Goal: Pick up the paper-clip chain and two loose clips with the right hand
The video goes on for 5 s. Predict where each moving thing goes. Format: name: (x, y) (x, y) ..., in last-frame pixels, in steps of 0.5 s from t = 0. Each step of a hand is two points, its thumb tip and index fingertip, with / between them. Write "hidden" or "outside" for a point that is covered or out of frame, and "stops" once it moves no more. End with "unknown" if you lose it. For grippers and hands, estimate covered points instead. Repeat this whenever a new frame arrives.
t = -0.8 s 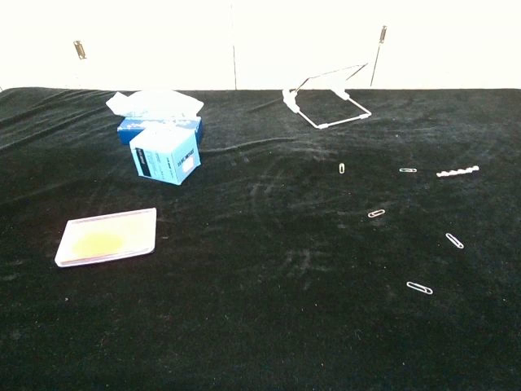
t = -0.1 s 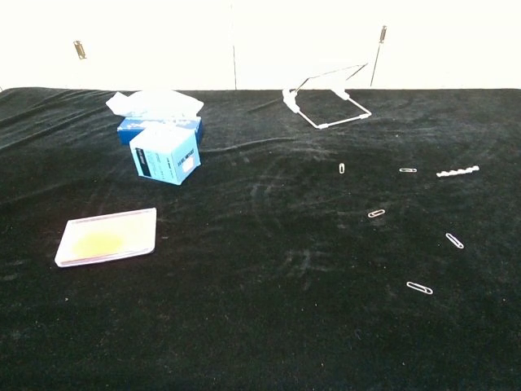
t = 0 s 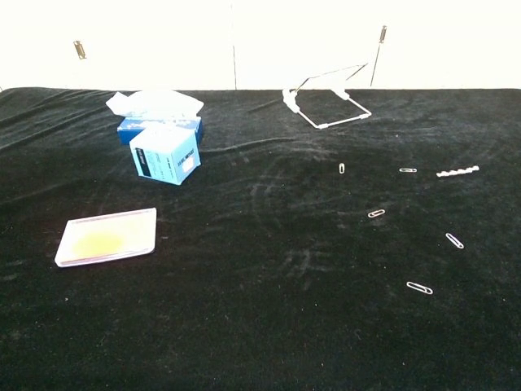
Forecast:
silver beaded metal chain: (457, 171) (457, 171) (457, 171) (457, 171) (457, 171) (457, 171) (458, 171) (460, 168) (458, 160) (454, 151) (446, 144)
right robot hand: outside (519, 165)/(512, 148) (476, 170)/(469, 156) (459, 175)/(452, 163) (450, 176)/(445, 166) (444, 177)/(440, 169) (440, 177)/(438, 171) (442, 172)/(441, 168) (445, 159)/(444, 154) (447, 149)/(446, 142) (443, 142)/(442, 135)

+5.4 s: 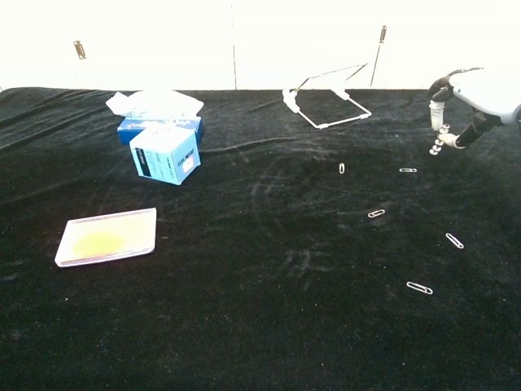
silver beaded metal chain: (440, 139) (421, 151) (407, 150) (380, 148) (353, 151) (361, 147) (447, 145) hidden hidden hidden hidden
silver paper clip: (408, 170) (409, 169) (396, 164) (369, 163) (347, 165) (355, 160) (430, 159) hidden hidden hidden hidden
pale yellow paper clip: (342, 169) (342, 169) (342, 169) (342, 169) (340, 168) (352, 161) (428, 160) hidden hidden hidden hidden
right robot hand: (439, 137)/(437, 129) (420, 147)/(420, 141) (406, 146)/(406, 140) (379, 144)/(379, 138) (353, 147)/(352, 140) (361, 143)/(361, 136) (446, 140)/(450, 134) outside outside outside outside

